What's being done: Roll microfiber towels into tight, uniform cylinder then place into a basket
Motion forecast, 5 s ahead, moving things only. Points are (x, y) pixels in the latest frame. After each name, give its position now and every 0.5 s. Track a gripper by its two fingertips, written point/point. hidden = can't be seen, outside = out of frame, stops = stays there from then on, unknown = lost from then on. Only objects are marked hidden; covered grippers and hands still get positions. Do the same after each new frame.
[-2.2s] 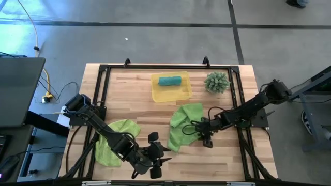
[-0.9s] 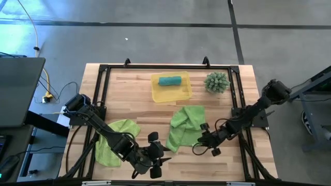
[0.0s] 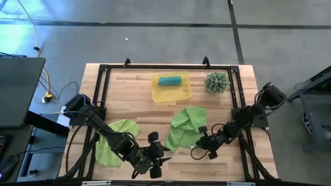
green microfiber towel: (187, 129) (188, 130) (185, 132) (182, 128) (182, 123) stops
robot's left gripper: (171, 151)/(172, 158) (174, 144)/(175, 151) (182, 136)/(182, 143) (184, 135)/(185, 141) (185, 136)/(184, 142) (193, 127)/(192, 133) (183, 130)/(183, 136) (184, 129)/(185, 134) (183, 127)/(184, 132) (183, 136)/(184, 142) (190, 139)/(190, 146)
robot's right gripper: (197, 145)/(197, 145) (193, 142)/(193, 141) (188, 131)/(188, 131) (184, 119)/(184, 119) (182, 115)/(182, 115) (180, 117)/(180, 117) (181, 117)/(181, 117) (190, 105)/(190, 105) (191, 104)/(191, 104) (190, 109)/(190, 109) (190, 109)/(190, 109)

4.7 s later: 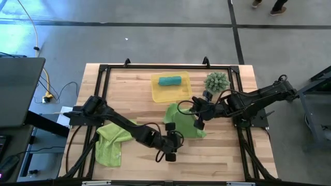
green microfiber towel: (184, 121) (184, 121) (184, 121) (184, 122) (185, 126) (179, 132) (167, 134) (164, 137) (164, 139) stops
robot's left gripper: (183, 138)/(183, 144) (193, 137)/(194, 144) (194, 132)/(195, 138) (193, 132)/(194, 135) (193, 139)/(193, 139) (175, 135)/(175, 135) (160, 138)/(160, 138) (162, 146)/(162, 146) (161, 147)/(163, 150) (162, 151)/(163, 156) (163, 150)/(163, 154)
robot's right gripper: (190, 109)/(190, 109) (190, 110)/(190, 110) (189, 113)/(189, 113) (189, 113)/(189, 113) (191, 113)/(191, 113) (192, 113)/(192, 113) (182, 123)/(182, 123) (183, 130)/(183, 130) stops

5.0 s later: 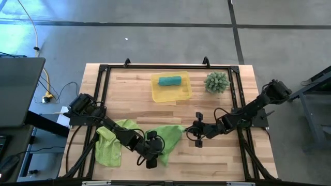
green microfiber towel: (164, 141) (164, 141) (167, 137) (173, 113) (173, 102) (170, 119) (169, 132) (168, 132) (167, 121) (165, 110) (165, 115)
robot's left gripper: (163, 150)/(163, 154) (164, 149)/(164, 149) (154, 128)/(154, 128) (149, 103)/(149, 103) (156, 90)/(156, 90) (161, 134)/(161, 134) (165, 160)/(165, 160) (159, 147)/(159, 147) (156, 127)/(156, 127) (140, 94)/(140, 94) (149, 105)/(149, 106)
robot's right gripper: (185, 130)/(185, 130) (183, 130)/(183, 130) (187, 113)/(187, 113) (201, 92)/(201, 92) (204, 78)/(204, 78) (196, 125)/(196, 125) (201, 145)/(201, 145) (193, 148)/(193, 148) (189, 119)/(189, 119) (199, 78)/(199, 78) (192, 101)/(192, 101)

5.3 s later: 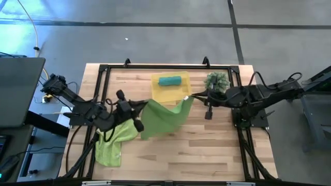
green microfiber towel: (165, 117) (169, 99) (168, 117) (166, 136) (166, 137) (167, 126) (170, 104) (167, 111) (164, 136) stops
robot's left gripper: (149, 101)/(149, 101) (149, 85)/(149, 85) (160, 131)/(160, 131) (159, 157)/(159, 157) (153, 146)/(153, 146) (154, 127)/(154, 127) (147, 92)/(147, 92) (155, 121)/(155, 121) (158, 152)/(158, 152) (152, 152)/(152, 152) (151, 141)/(151, 141)
robot's right gripper: (192, 94)/(192, 94) (194, 79)/(194, 79) (190, 126)/(190, 126) (188, 147)/(188, 147) (185, 135)/(185, 135) (190, 121)/(190, 121) (198, 83)/(198, 83) (196, 111)/(196, 111) (192, 142)/(192, 142) (186, 146)/(186, 146) (185, 132)/(185, 132)

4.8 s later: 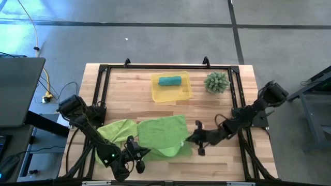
green microfiber towel: (164, 137) (163, 135) (162, 134) (162, 133) (162, 133) (162, 132) (162, 132) (162, 131) (162, 130) (163, 129) (165, 127)
robot's left gripper: (151, 149)/(151, 149) (147, 134)/(147, 134) (144, 128)/(144, 128) (144, 125)/(144, 125) (141, 124)/(141, 124) (141, 122)/(141, 122) (142, 121)/(142, 121) (142, 121)/(142, 121) (141, 120)/(142, 120) (139, 121)/(143, 124) (148, 135)/(150, 139)
robot's right gripper: (185, 140)/(185, 140) (184, 126)/(184, 126) (184, 125)/(184, 125) (183, 120)/(183, 120) (181, 119)/(181, 119) (181, 115)/(181, 115) (182, 116)/(182, 115) (177, 120)/(178, 115) (179, 123)/(180, 119) (180, 122)/(181, 118) (182, 116)/(183, 111)

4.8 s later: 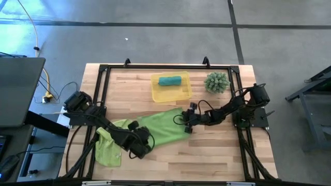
green microfiber towel: (164, 128) (166, 127) (168, 127) (171, 124) (173, 123) (174, 124) (173, 125) (173, 125) (173, 125) (172, 127) (170, 129)
robot's left gripper: (146, 133)/(148, 137) (149, 136)/(151, 141) (156, 143)/(158, 147) (163, 149)/(163, 154) (160, 129)/(161, 133) (162, 142)/(164, 145) (165, 146)/(164, 150) (159, 143)/(157, 146) (160, 142)/(157, 146) (159, 148)/(159, 148) (160, 152)/(160, 152)
robot's right gripper: (181, 118)/(182, 114) (180, 118)/(181, 114) (183, 127)/(184, 123) (181, 116)/(183, 112) (181, 131)/(183, 127) (184, 128)/(186, 123) (189, 142)/(188, 137) (189, 146)/(186, 142) (188, 147)/(185, 143) (187, 146)/(187, 146) (187, 146)/(187, 146)

